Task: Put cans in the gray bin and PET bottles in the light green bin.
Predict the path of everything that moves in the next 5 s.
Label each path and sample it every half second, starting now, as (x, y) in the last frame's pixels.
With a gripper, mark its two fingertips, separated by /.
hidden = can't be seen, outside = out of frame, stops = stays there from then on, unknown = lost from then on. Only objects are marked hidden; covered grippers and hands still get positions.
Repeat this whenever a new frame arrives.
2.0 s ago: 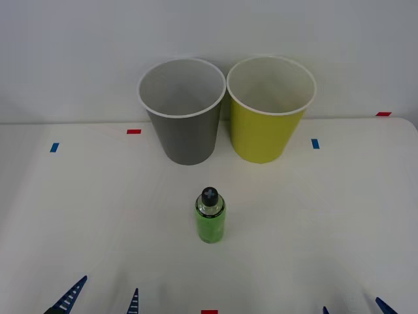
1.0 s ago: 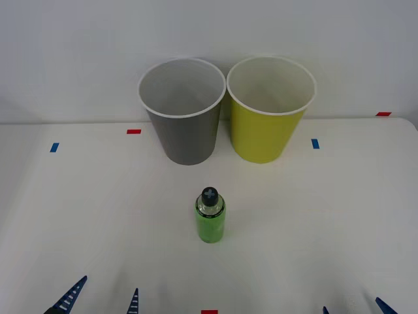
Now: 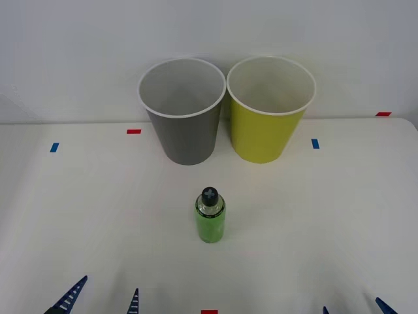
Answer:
robot's left gripper: (135, 291)/(88, 279) (147, 275)/(101, 262) (163, 264)/(121, 243) (184, 257)/(145, 232) (208, 247)/(171, 219) (225, 233)/(188, 204) (235, 221)/(199, 192) (239, 218)/(203, 191) (240, 218)/(204, 191) (234, 211)/(213, 195) (228, 207)/(221, 201)

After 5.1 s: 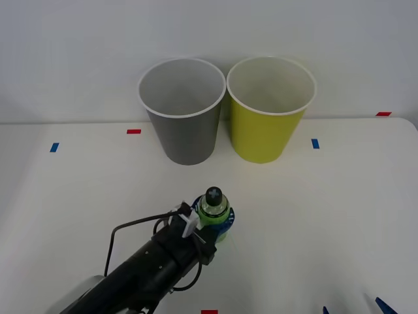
green PET bottle with black cap: (213, 217) (204, 202) (192, 171) (180, 116) (211, 62) (248, 30) (279, 24) (283, 30) (285, 35) stops
robot's left gripper: (227, 206)/(220, 201) (223, 198)/(216, 192) (200, 169)/(192, 164) (195, 109)/(185, 104) (222, 51)/(212, 47) (262, 13)/(251, 9) (297, 19)/(286, 16) (300, 21)/(291, 17) stops

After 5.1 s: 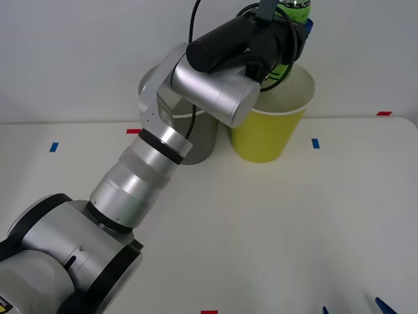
green PET bottle with black cap: (286, 34) (268, 103) (265, 116) (266, 115) (264, 126) (264, 128) (263, 132) stops
robot's left gripper: (301, 20)/(292, 17) (320, 26)/(276, 13) (332, 23)/(282, 9) (319, 5)/outside (242, 35)/(193, 15) (181, 88)/(130, 71) (155, 129)/(105, 117) (133, 145)/(85, 138) (124, 174)/(76, 164) (134, 219)/(90, 208) (132, 242)/(87, 228)

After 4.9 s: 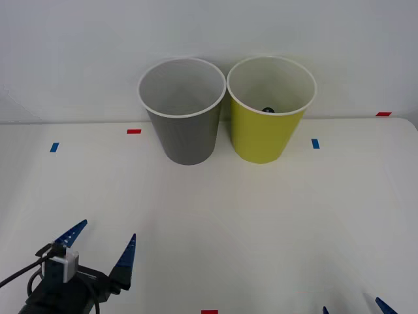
robot's left gripper: (133, 238)/(88, 224) (123, 270)/(74, 256) (116, 288)/(67, 277) (107, 313)/(55, 306) stops

